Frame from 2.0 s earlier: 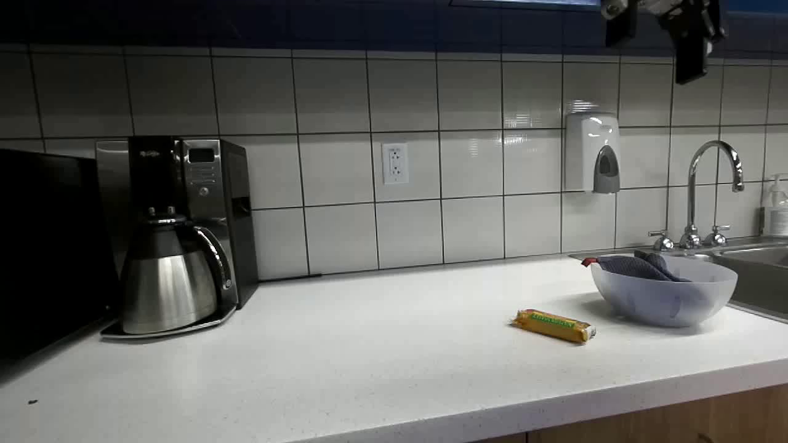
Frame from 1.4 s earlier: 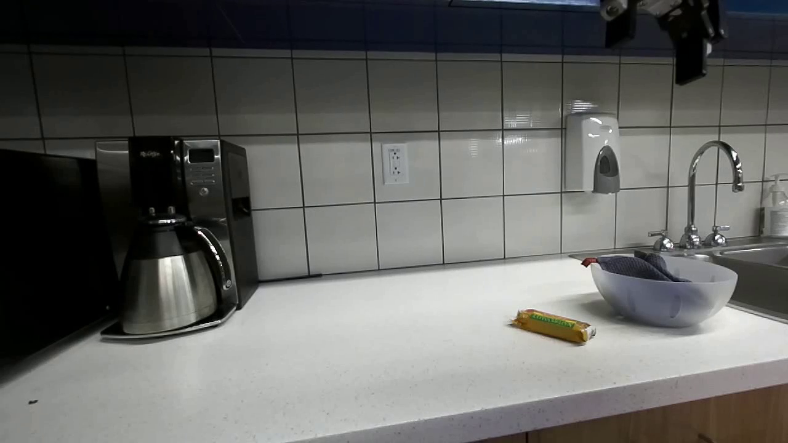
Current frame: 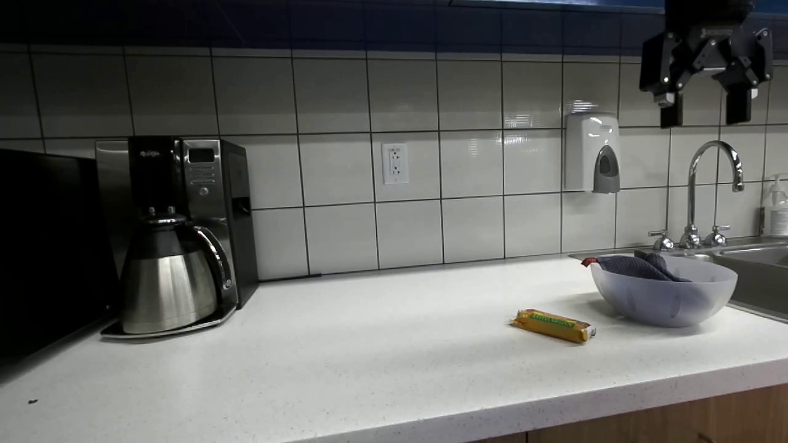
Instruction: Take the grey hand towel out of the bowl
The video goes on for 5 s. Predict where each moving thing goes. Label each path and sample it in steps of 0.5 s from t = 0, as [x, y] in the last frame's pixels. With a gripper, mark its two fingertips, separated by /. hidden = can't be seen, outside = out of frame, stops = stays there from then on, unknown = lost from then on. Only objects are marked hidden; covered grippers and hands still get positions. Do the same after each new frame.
grey hand towel: [651, 282] [651, 282] [651, 282] [651, 282] [651, 282] [651, 282] [651, 282] [651, 282] [651, 281] [650, 273] [648, 253]
gripper: [734, 124]/[677, 128] [747, 142]/[691, 148] [737, 174]/[683, 181] [719, 206]/[668, 213] [698, 228]/[649, 234] [680, 246]/[634, 251] [676, 260]/[630, 265] [665, 272]/[635, 276] [648, 274]/[644, 274] [643, 255]/[640, 256] [638, 215]/[635, 215]

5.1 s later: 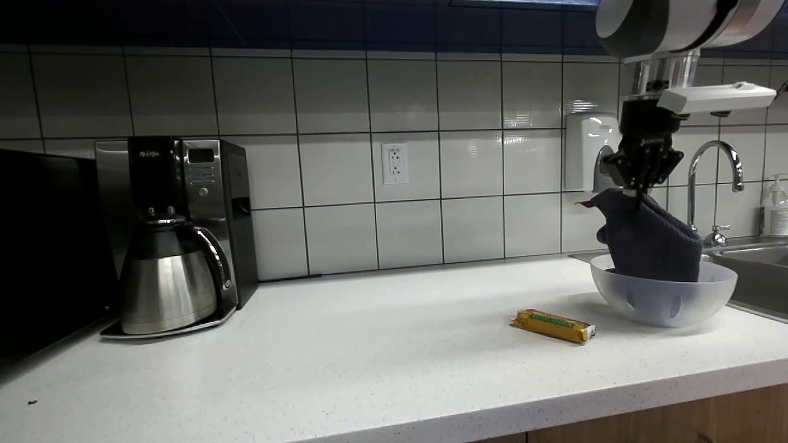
grey hand towel: [648, 250] [629, 230] [570, 214] [501, 228] [473, 270] [464, 294] [462, 308] [456, 321] [443, 324] [436, 327] [436, 327]
gripper: [636, 209]/[634, 210] [612, 176]/[610, 177] [541, 165]/[539, 166] [474, 176]/[472, 176] [461, 218]/[459, 219] [451, 253]/[449, 253] [450, 281]/[445, 282] [462, 282]/[433, 287] [461, 257]/[419, 262] [458, 220]/[413, 225] [488, 201]/[439, 207]

